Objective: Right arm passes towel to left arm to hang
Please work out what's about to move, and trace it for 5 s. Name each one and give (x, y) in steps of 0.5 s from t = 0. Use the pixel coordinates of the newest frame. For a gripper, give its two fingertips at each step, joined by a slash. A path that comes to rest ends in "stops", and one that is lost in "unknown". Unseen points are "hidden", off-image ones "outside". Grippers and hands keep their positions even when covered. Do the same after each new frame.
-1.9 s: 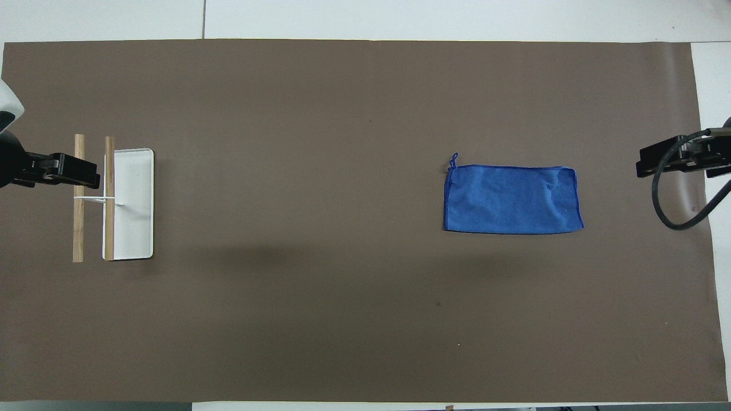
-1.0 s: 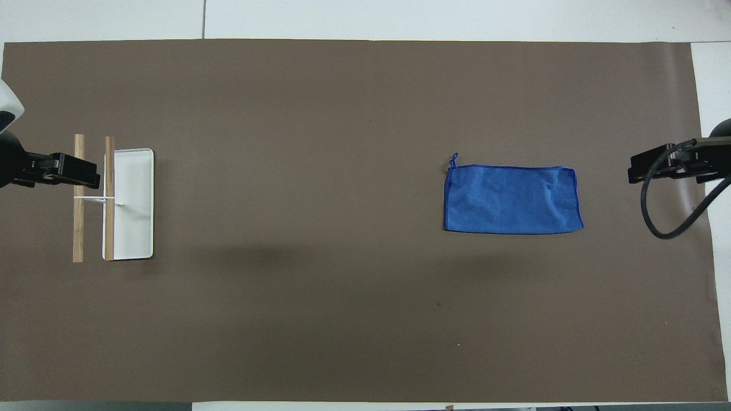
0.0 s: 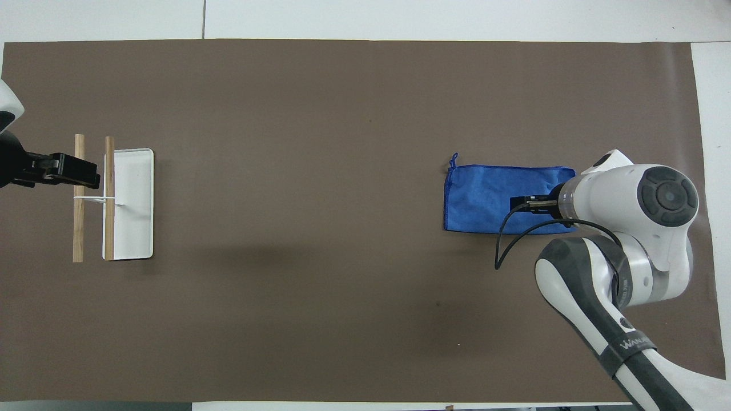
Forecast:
blue towel: (513, 200) (513, 200) (514, 200) (515, 201) (499, 192) (427, 148) (340, 132) (258, 145) (235, 154) stops
robot's left gripper: (93, 181)/(32, 180) (93, 181)/(32, 180) (93, 181)/(32, 180) (93, 181)/(32, 180) (93, 181)/(32, 180) (96, 184)/(35, 183) (117, 184)/(60, 193) (198, 159)/(160, 195) (213, 144)/(199, 195) (211, 140)/(210, 193) (223, 161)/(223, 173)
robot's right gripper: (557, 205)/(514, 205) (564, 203)/(523, 205) (550, 206)/(515, 208) (536, 208)/(529, 209) (529, 194)/(522, 195) (448, 154)/(441, 151) (347, 126)/(341, 120) (270, 142)/(266, 134) (241, 152)/(236, 144) stops

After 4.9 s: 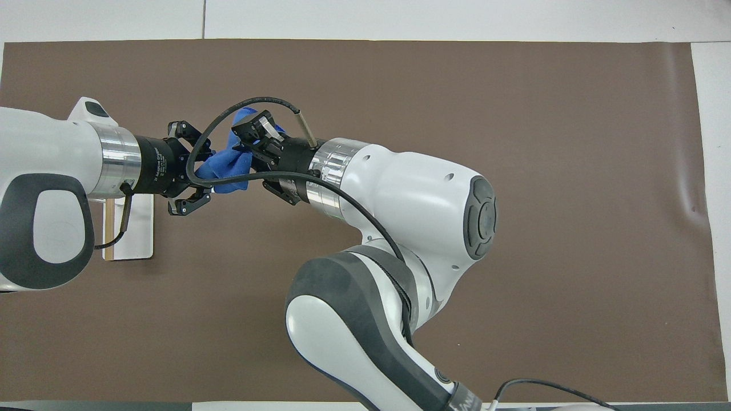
blue towel: (234, 154) (232, 147) (184, 150) (153, 167) (123, 180) (90, 185) (83, 191) (86, 196) (92, 199) (104, 199) (104, 199)
robot's left gripper: (224, 157)/(224, 182) (207, 154)/(207, 155) (165, 144)/(165, 145) (115, 146)/(115, 147) (80, 166)/(79, 167) (28, 168)/(27, 169) (5, 174)/(4, 175) (28, 194)/(27, 195) (15, 197)/(9, 208) outside (71, 136)/(27, 164)
robot's right gripper: (239, 152)/(234, 144) (243, 148)/(238, 140) (295, 142)/(272, 112) (452, 113)/(412, 90) (556, 131)/(505, 122) (677, 151)/(614, 147) (703, 167)/(638, 162) (691, 173)/(625, 170) stops

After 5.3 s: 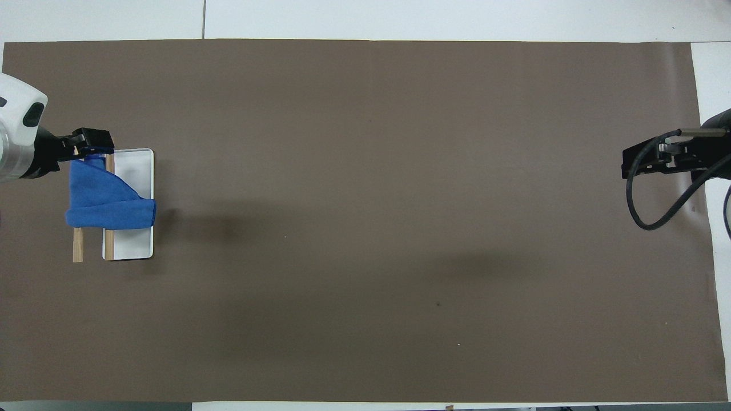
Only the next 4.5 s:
robot's left gripper: (104, 146)/(53, 164) (100, 148)/(43, 159) (66, 166)/(7, 172) (68, 180)/(9, 181) (72, 180)/(12, 181) stops

